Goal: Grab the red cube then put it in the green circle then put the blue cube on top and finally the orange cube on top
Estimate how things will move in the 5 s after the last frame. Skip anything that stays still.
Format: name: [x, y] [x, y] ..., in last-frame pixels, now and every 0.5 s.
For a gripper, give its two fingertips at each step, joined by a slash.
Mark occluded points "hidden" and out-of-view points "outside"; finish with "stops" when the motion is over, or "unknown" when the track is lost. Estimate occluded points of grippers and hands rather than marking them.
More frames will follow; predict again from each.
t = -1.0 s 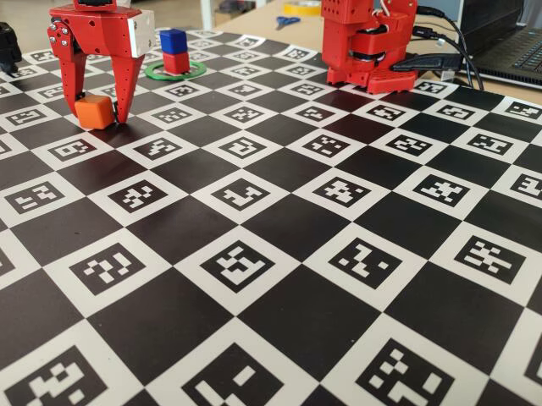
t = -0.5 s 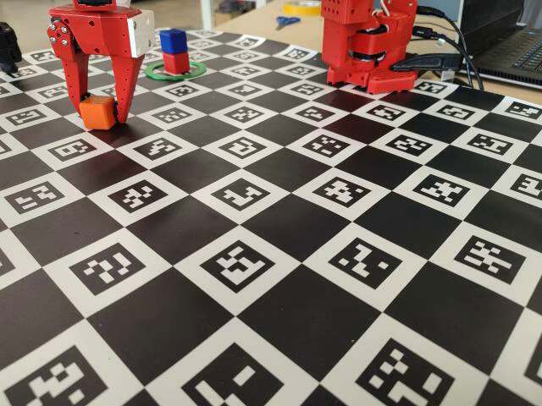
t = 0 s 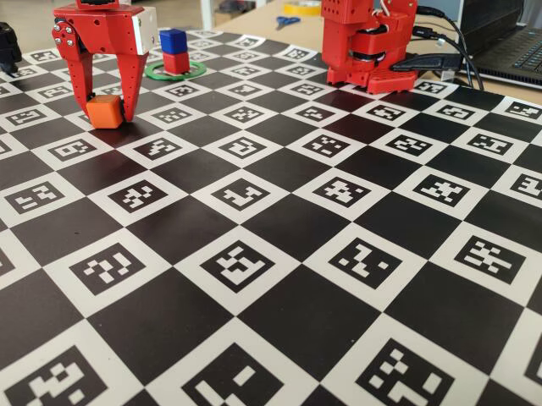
orange cube: [105, 112] [103, 58] [123, 35] [142, 13] [160, 1] [170, 4] [172, 7] [173, 10] [173, 17] stops
red robot gripper: [90, 118]/[128, 121] [86, 68]/[126, 68] [105, 43]/[142, 42] [124, 18]/[157, 16] [142, 6]/[173, 3] [153, 12]/[182, 8] [155, 16]/[183, 11] [157, 19]/[183, 14] [157, 25]/[182, 21] [155, 28]/[182, 24] [150, 25]/[184, 21]

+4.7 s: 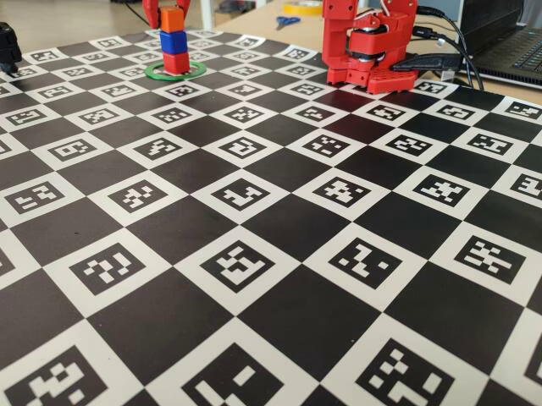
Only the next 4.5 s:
red robot gripper: [154, 28]/[182, 24] [148, 23]/[186, 20] [142, 17]/[190, 16] outside outside outside [255, 41]/[257, 43] [272, 78]/[276, 78] [281, 97]/[285, 98] [300, 103]/[305, 103]

